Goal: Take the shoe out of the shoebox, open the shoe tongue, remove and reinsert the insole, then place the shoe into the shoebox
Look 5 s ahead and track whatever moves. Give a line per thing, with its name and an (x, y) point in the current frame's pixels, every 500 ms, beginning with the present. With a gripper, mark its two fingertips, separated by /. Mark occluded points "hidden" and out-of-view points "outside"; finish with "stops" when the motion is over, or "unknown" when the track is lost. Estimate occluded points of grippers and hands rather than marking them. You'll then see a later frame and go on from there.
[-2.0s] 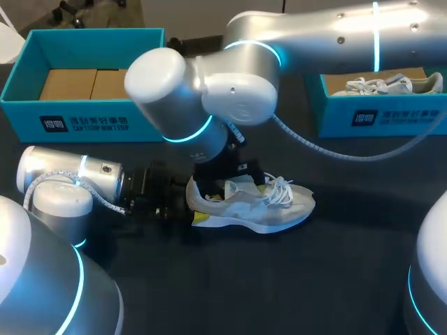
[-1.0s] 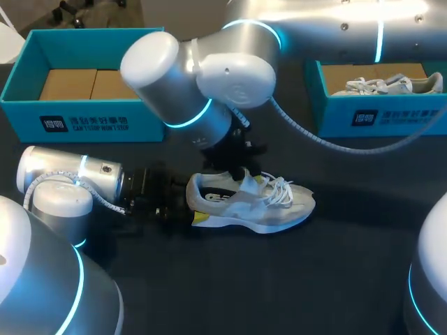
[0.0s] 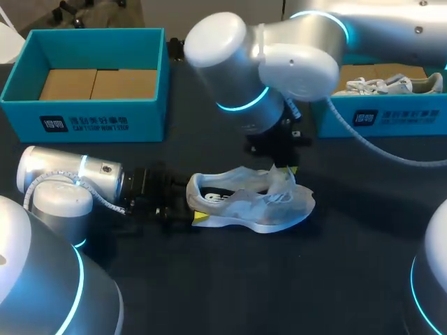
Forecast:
robot's right gripper: (292, 171)/(293, 171) (305, 184)/(306, 184) (296, 191)/(317, 192) (279, 176)/(315, 175) (255, 150)/(293, 147) (221, 152)/(261, 145) (210, 166)/(244, 145) (215, 165)/(227, 152) (225, 158)/(225, 158) (225, 158)/(225, 158) (229, 161)/(229, 161)

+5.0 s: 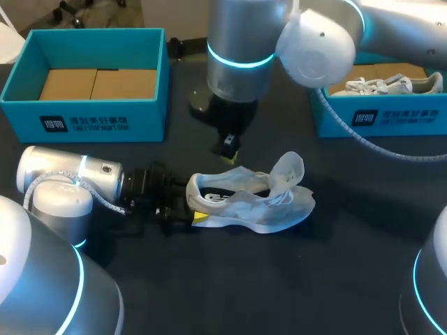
robot's right gripper: (229, 161)/(229, 161) (238, 180)/(238, 180) (237, 188)/(237, 188) (237, 194)/(238, 192) (236, 202)/(239, 193) (235, 213)/(239, 202) (238, 210)/(238, 210) (247, 200)/(247, 200) (244, 188)/(244, 188) (234, 205)/(238, 195) (227, 217)/(237, 190)

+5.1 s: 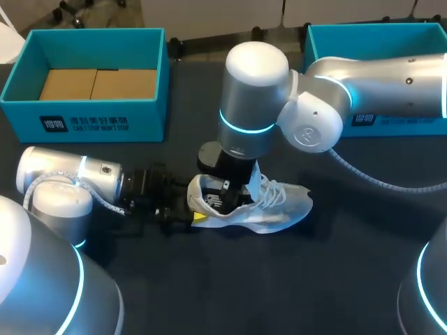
black insole with white logo: (247, 204) (247, 203) (247, 203) (247, 202) (247, 201) (247, 198) (248, 194) (247, 193) stops
robot's right gripper: (226, 218)/(236, 190) (229, 215)/(236, 197) (234, 203)/(235, 199) (233, 204)/(233, 204) (234, 194)/(234, 194) (240, 187)/(240, 187) (245, 178)/(245, 178) (241, 178)/(241, 178) (230, 174)/(230, 174) (221, 177)/(221, 177) (217, 177)/(217, 177)

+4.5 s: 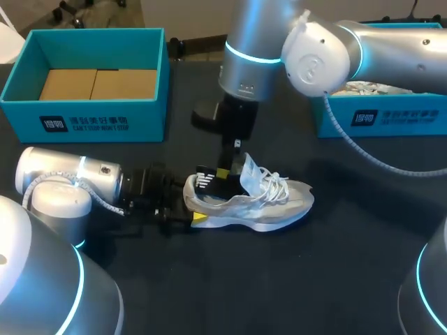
black insole with white logo: (244, 194) (245, 194) (245, 193) (246, 193) (246, 193) (246, 193) (246, 193) (244, 191) (237, 181) (227, 161) (220, 134)
robot's right gripper: (221, 177)/(221, 177) (217, 177)/(217, 177) (221, 176)/(222, 170) (224, 169)/(225, 164) (224, 169)/(227, 168) (216, 174)/(220, 174) (216, 183)/(218, 182) (216, 184)/(216, 184) (213, 168)/(213, 168) (206, 141)/(206, 141) (203, 112)/(203, 111)

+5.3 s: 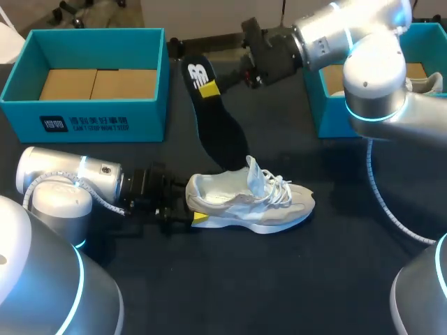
black insole with white logo: (217, 118) (215, 86) (218, 70) (219, 67) (221, 61) (229, 48) (241, 30) (253, 22) (264, 20) (274, 23) (286, 33)
robot's right gripper: (201, 93)/(201, 92) (200, 60)/(200, 60) (204, 43)/(204, 42) (205, 43)/(205, 43) (205, 43)/(205, 43) (217, 21)/(217, 21) outside outside outside outside outside

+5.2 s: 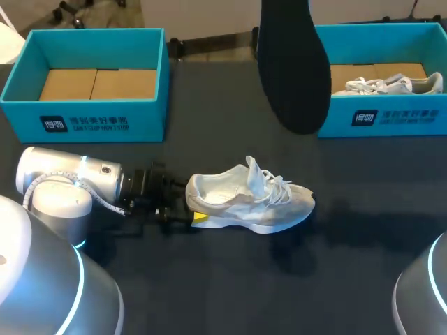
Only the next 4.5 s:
black insole with white logo: (291, 37) (295, 64) (305, 80) (299, 100) (297, 106) stops
robot's left gripper: (208, 191)/(208, 216) (208, 191)/(208, 216) (208, 191)/(208, 216) (208, 191)/(208, 216) (208, 191)/(208, 216) (204, 189)/(204, 217) (203, 188)/(203, 216) (200, 187)/(199, 215) (192, 186)/(192, 214) (188, 184)/(187, 212)
robot's right gripper: outside (282, 11)/(283, 12) (293, 25)/(293, 26) (290, 45)/(290, 46) (289, 49)/(289, 50) stops

